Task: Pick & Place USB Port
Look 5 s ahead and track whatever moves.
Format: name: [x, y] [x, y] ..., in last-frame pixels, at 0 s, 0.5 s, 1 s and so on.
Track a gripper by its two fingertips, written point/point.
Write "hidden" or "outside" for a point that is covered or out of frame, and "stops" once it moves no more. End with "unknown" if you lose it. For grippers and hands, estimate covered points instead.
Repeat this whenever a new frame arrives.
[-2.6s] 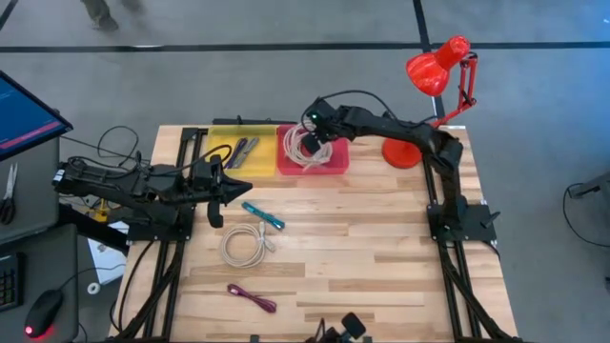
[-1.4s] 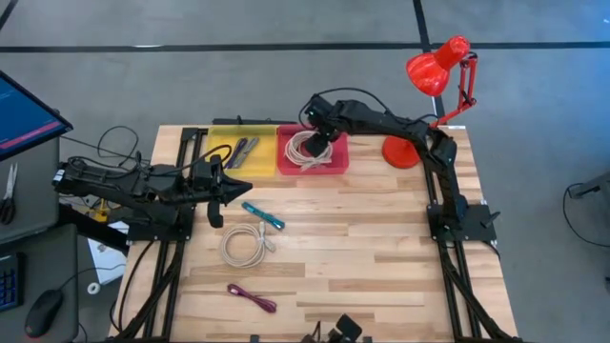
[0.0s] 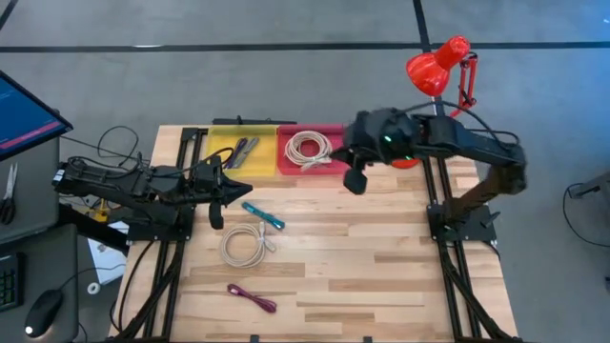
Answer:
teal cable bundle: [263, 215] [263, 215] [263, 215] [263, 215] [263, 215] [263, 215] [263, 215] [264, 215] [266, 214] [271, 206] [277, 196]
robot's left gripper: [252, 187]/[252, 187] [252, 193]/[252, 193] [256, 203]/[256, 204] [256, 210]/[256, 212] [261, 206]/[260, 214] [256, 206]/[255, 218] [250, 205]/[250, 215] [251, 206]/[251, 215] [249, 209]/[249, 218] [249, 213]/[249, 214] [261, 205]/[261, 205]
robot's right gripper: [328, 157]/[328, 157] [351, 179]/[351, 179] [367, 190]/[367, 190] stops

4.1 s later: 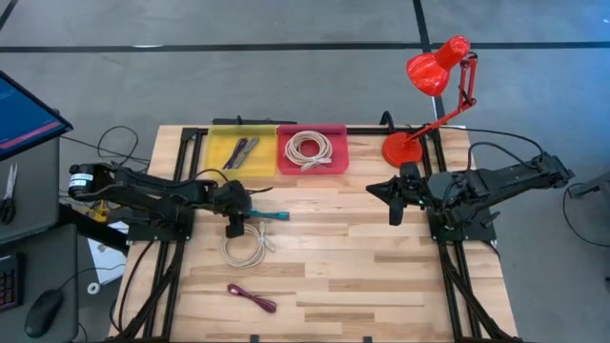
teal cable bundle: [266, 214] [272, 204] [279, 193] [273, 165] [259, 150] [247, 145] [244, 149] stops
robot's left gripper: [248, 211]/[249, 218] [249, 213]/[249, 213] [263, 202]/[263, 203] [261, 176]/[261, 177] [244, 149]/[244, 149] [235, 160]/[236, 160] [230, 155]/[233, 158] [231, 149]/[235, 153] [244, 166]/[245, 168] [252, 182]/[252, 182] [253, 216]/[253, 217]
robot's right gripper: [367, 189]/[367, 189] [367, 189]/[367, 189] [367, 187]/[367, 187] [368, 183]/[368, 183] [369, 176]/[369, 176] stops

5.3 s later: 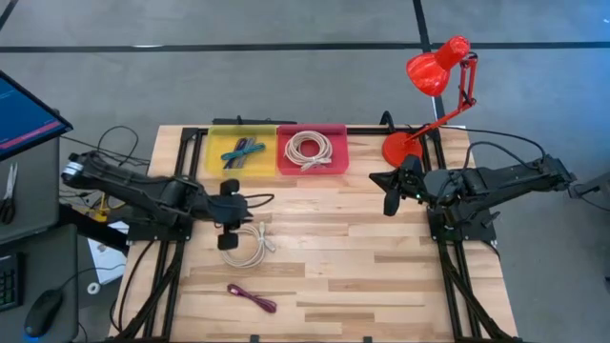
coiled white cable: [245, 245] [245, 245] [246, 243] [247, 242] [249, 240] [256, 220] [263, 192] [265, 186] [268, 180] [270, 174] [269, 173]
robot's left gripper: [252, 216]/[252, 220] [249, 218]/[248, 228] [243, 227]/[241, 236] [241, 224]/[241, 232] [242, 227]/[242, 227] [253, 206]/[253, 207] [254, 178]/[254, 179] [261, 162]/[262, 163] stops
robot's right gripper: [369, 176]/[369, 176] [370, 176]/[370, 176] [370, 176]/[370, 176] [370, 177]/[370, 177] [370, 177]/[370, 177] [370, 176]/[370, 176] [359, 182]/[359, 182] [338, 186]/[339, 182] [311, 185]/[311, 181] [285, 189]/[285, 184] [272, 187]/[273, 182]

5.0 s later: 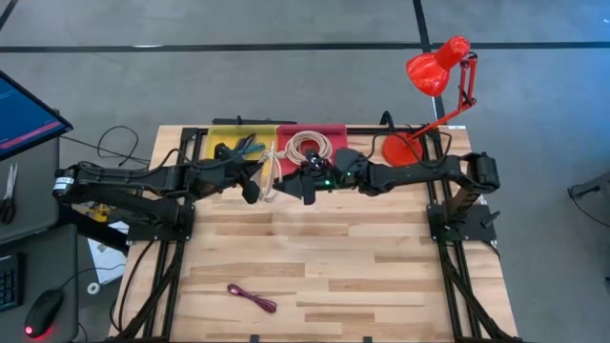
coiled white cable: [269, 173] [271, 172] [285, 160] [300, 147] [323, 143] [329, 145] [325, 148] stops
robot's left gripper: [262, 162]/[262, 163] [261, 162]/[262, 163] [259, 159]/[264, 165] [258, 160]/[263, 167] [256, 163]/[260, 169] [251, 159]/[255, 164] [251, 160]/[255, 164] [257, 170]/[260, 175] [260, 208]/[260, 212] [255, 236]/[255, 238] [250, 265]/[250, 267]
robot's right gripper: [272, 187]/[273, 182] [273, 180]/[273, 180] [274, 177]/[274, 177] [297, 158]/[297, 158] [317, 151]/[317, 150] [323, 156]/[323, 155] [315, 159]/[319, 157] [318, 165]/[319, 160] [345, 172]/[344, 166] [354, 171]/[354, 165] [351, 174]/[351, 168]

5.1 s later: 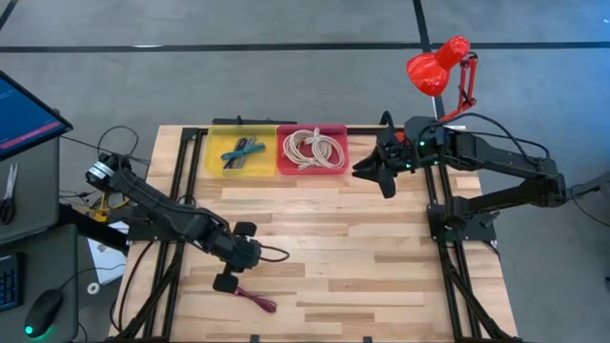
maroon cable bundle: [252, 298] [252, 298] [252, 298] [252, 298] [252, 298] [252, 298] [253, 296] [256, 292] [263, 276] [262, 224] [247, 166]
robot's left gripper: [251, 266]/[250, 268] [258, 278]/[257, 280] [244, 301]/[243, 303] [249, 294]/[248, 301] [253, 285]/[251, 298] [250, 289]/[248, 302] [249, 289]/[248, 298] [250, 293]/[250, 294] [259, 285]/[259, 286] [261, 228]/[261, 228] [246, 167]/[246, 168]

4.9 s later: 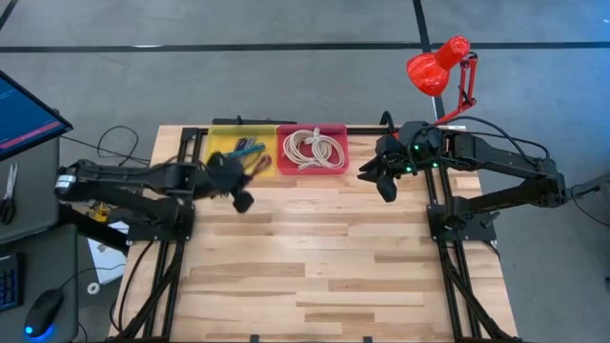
maroon cable bundle: [253, 174] [226, 134] [227, 129] [229, 136] [229, 143] [228, 147] stops
robot's left gripper: [252, 178]/[252, 179] [225, 139]/[225, 140] [227, 133]/[227, 133] [231, 143]/[232, 143] [229, 145]/[229, 146] [228, 145]/[232, 147] [241, 144]/[242, 145] [242, 152]/[242, 153] [246, 170]/[246, 170] [239, 177]/[239, 177] [222, 178]/[222, 178]
robot's right gripper: [357, 177]/[358, 171] [357, 176]/[358, 170] [357, 173]/[359, 166] [357, 173]/[359, 167] [357, 173]/[359, 167] [357, 173]/[359, 167] [356, 171]/[357, 165] [370, 162]/[371, 160] [398, 157]/[398, 157] [418, 171]/[418, 171] [434, 167]/[434, 167]

